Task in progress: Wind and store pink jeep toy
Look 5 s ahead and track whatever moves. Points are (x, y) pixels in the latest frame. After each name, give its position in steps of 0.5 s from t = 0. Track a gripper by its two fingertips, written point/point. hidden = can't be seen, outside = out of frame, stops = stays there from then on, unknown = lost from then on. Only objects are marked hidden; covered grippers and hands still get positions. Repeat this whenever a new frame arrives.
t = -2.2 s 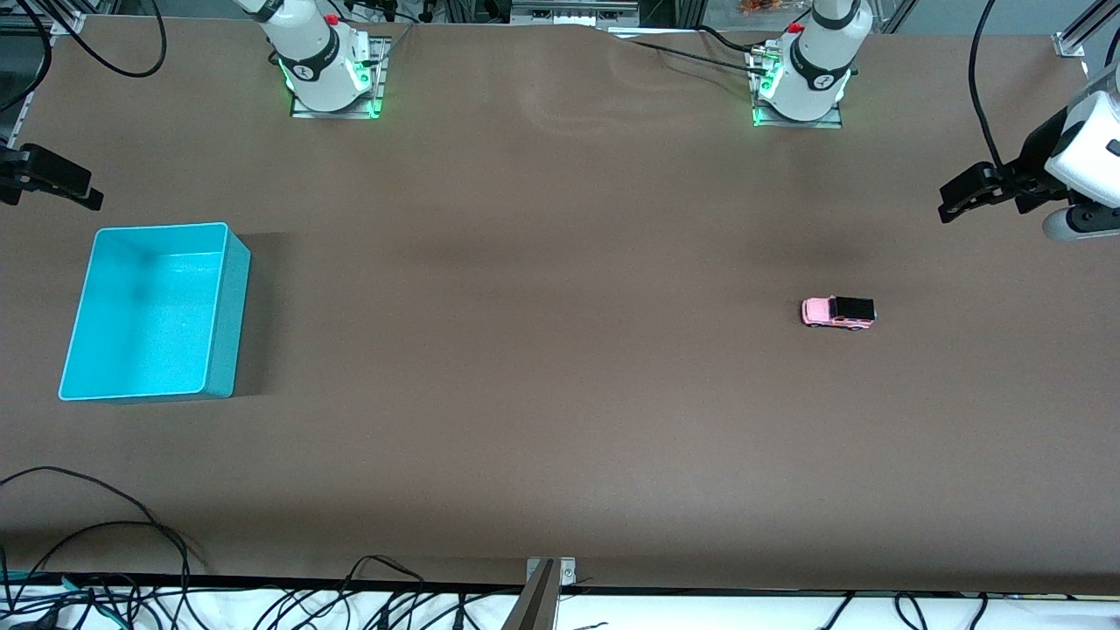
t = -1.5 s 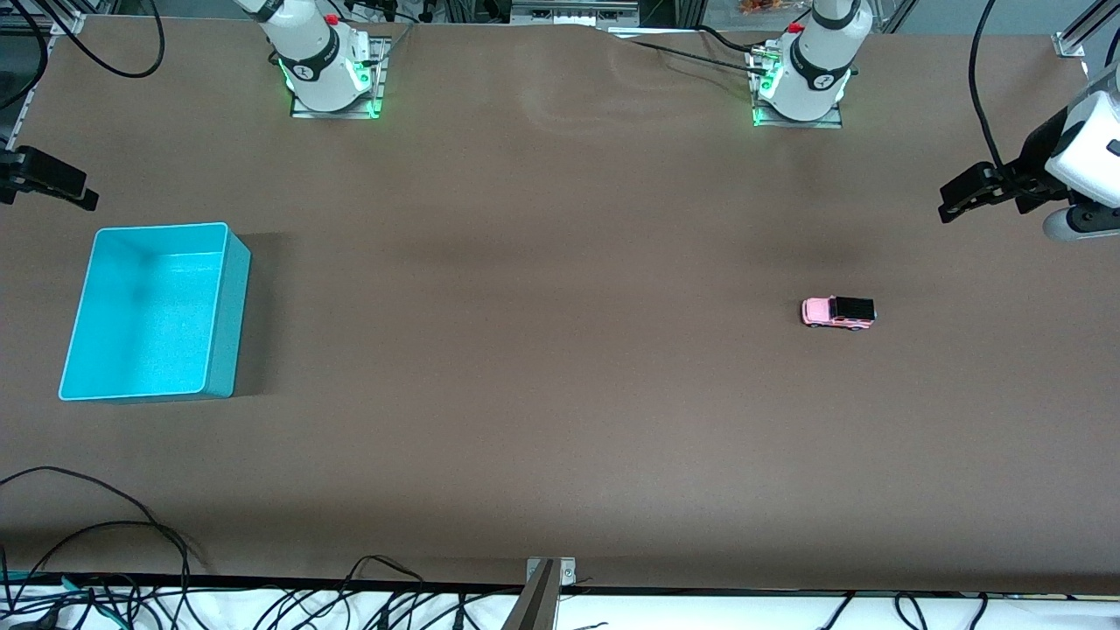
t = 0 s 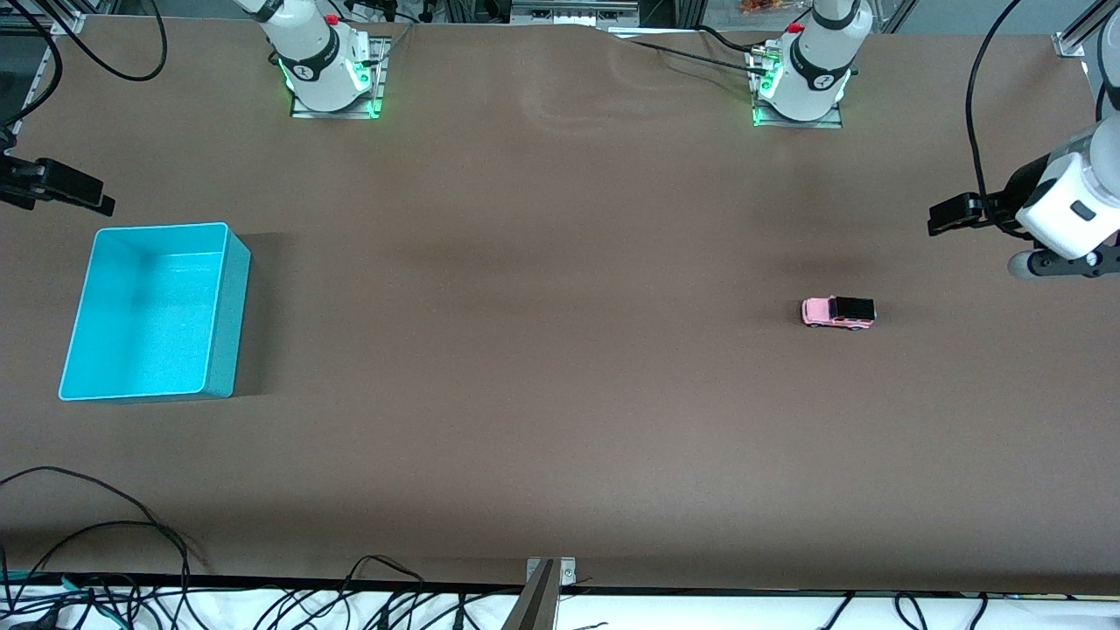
pink toy jeep: (838, 313) (838, 313) (838, 313) (838, 313) (838, 313) (838, 313) (838, 313) (839, 315) (832, 319) (811, 318) (808, 317)
robot's left gripper: (933, 227)/(999, 223) (894, 266)/(954, 264) (849, 288)/(902, 288) (844, 290)/(894, 303) (850, 289)/(887, 322) (849, 289)/(865, 332) (840, 293)/(847, 335) (840, 305)/(843, 332) (841, 310)/(844, 333) (810, 306)/(813, 329) (810, 305)/(813, 328)

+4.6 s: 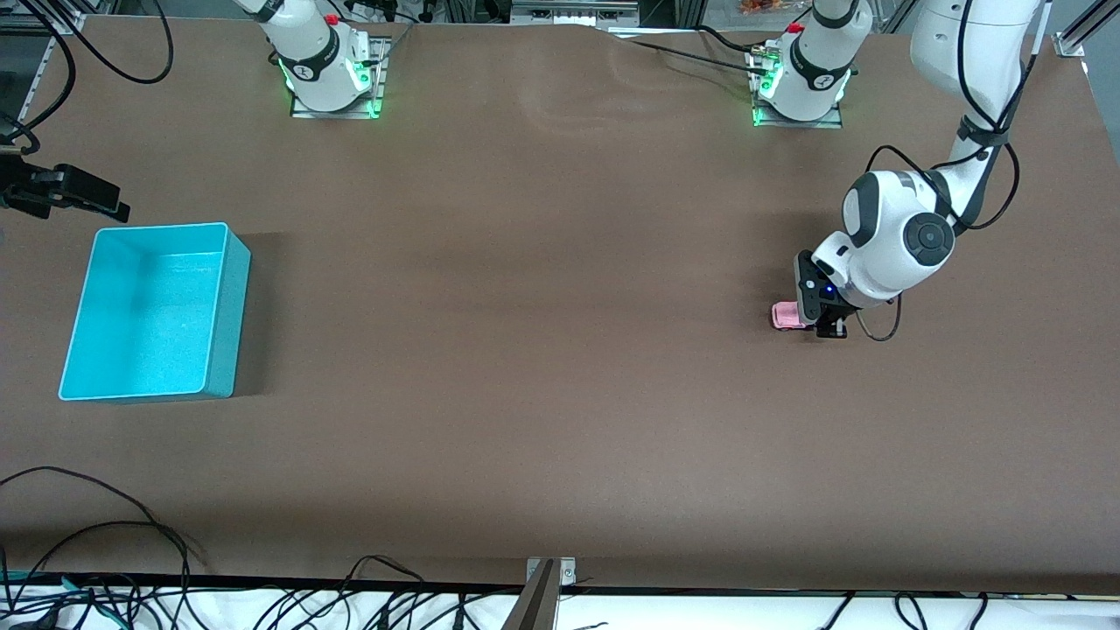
pink toy jeep: (807, 317) (809, 317) (829, 318) (850, 318) (871, 317) (892, 317) (834, 313) (756, 308) (679, 304) (563, 295) (444, 285)
robot's left gripper: (809, 305)/(811, 328) (810, 305)/(813, 328) (828, 306)/(832, 329) (871, 304)/(875, 327) (907, 304)/(911, 326) (903, 306)/(910, 338) (921, 291)/(923, 340) (958, 295)/(964, 349) (977, 325)/(995, 379) (978, 319)/(1005, 374) (974, 296)/(1018, 346)

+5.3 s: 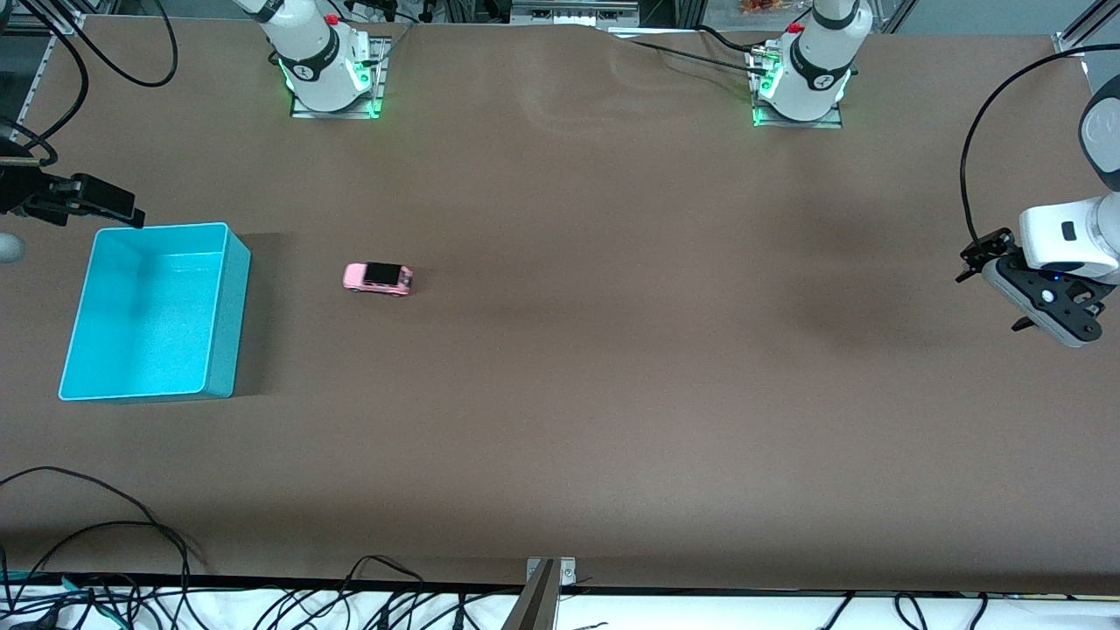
pink toy jeep: (378, 278) (301, 271) (282, 268) stops
robot's left gripper: (964, 279)/(1015, 322) (955, 258)/(1015, 291) (939, 225)/(1004, 251) (962, 197)/(1033, 216) (979, 171)/(1053, 186) (988, 171)/(1063, 185) (962, 156)/(1040, 173) (964, 155)/(1041, 172) (969, 160)/(1046, 177) (998, 189)/(1074, 201) (1010, 188)/(1088, 198)
robot's right gripper: (66, 219)/(135, 221) (63, 220)/(133, 222) (64, 223)/(134, 225) (96, 241)/(166, 239) (131, 274)/(197, 271) (173, 301)/(232, 293) (211, 300)/(264, 284) (228, 297)/(271, 270) (253, 297)/(285, 261) (269, 293)/(292, 254) (279, 288)/(296, 251)

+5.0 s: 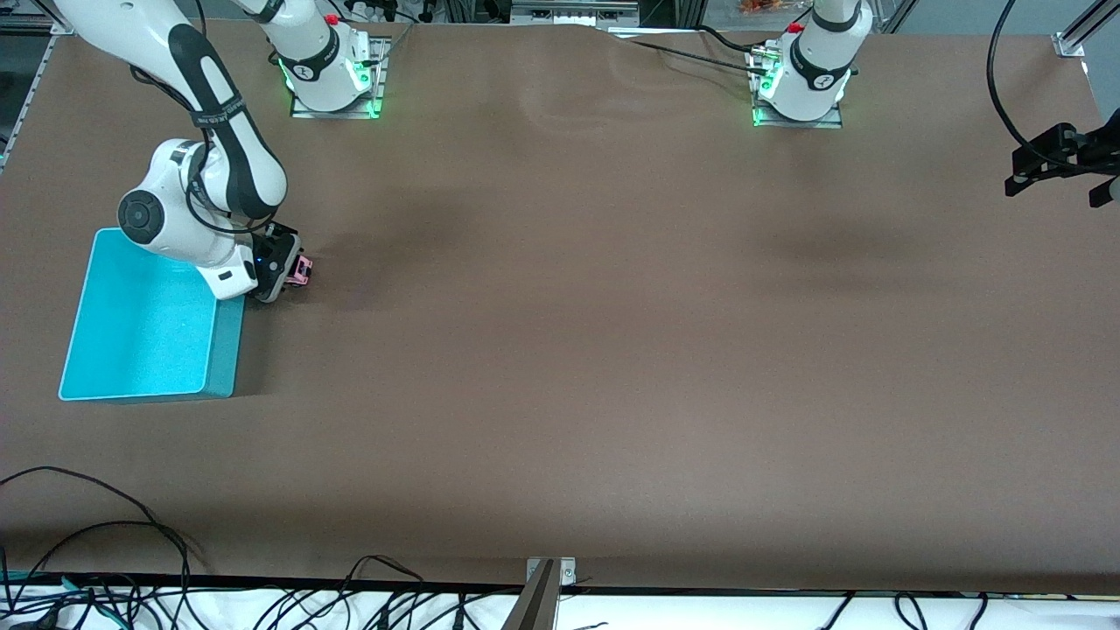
pink toy jeep: (278, 268) (279, 271) (244, 267) (194, 262) (167, 268) (164, 273) (185, 277) stops
robot's left gripper: (1010, 188)/(1088, 198) (1037, 186)/(1118, 193) (1056, 183)/outside (1065, 181)/outside (1064, 182)/outside (1061, 182)/outside stops
robot's right gripper: (279, 288)/(296, 251) (290, 286)/(300, 262) (259, 281)/(270, 253) (185, 281)/(195, 250) (154, 286)/(159, 257) (176, 292)/(181, 265) (194, 293)/(198, 267) (194, 295)/(199, 265) (174, 304)/(184, 264) (167, 314)/(197, 268) (170, 302)/(215, 262)

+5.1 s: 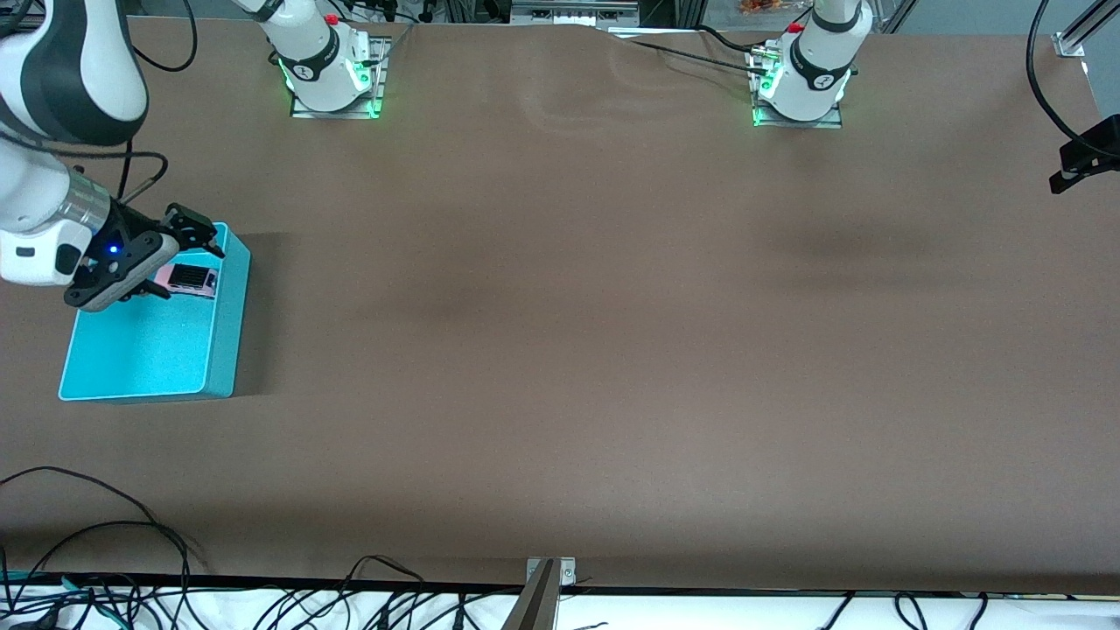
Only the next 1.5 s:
robot's right gripper: (166, 293)/(216, 255) (118, 250)/(182, 229) (103, 215)/(170, 207) (94, 203)/(162, 202)

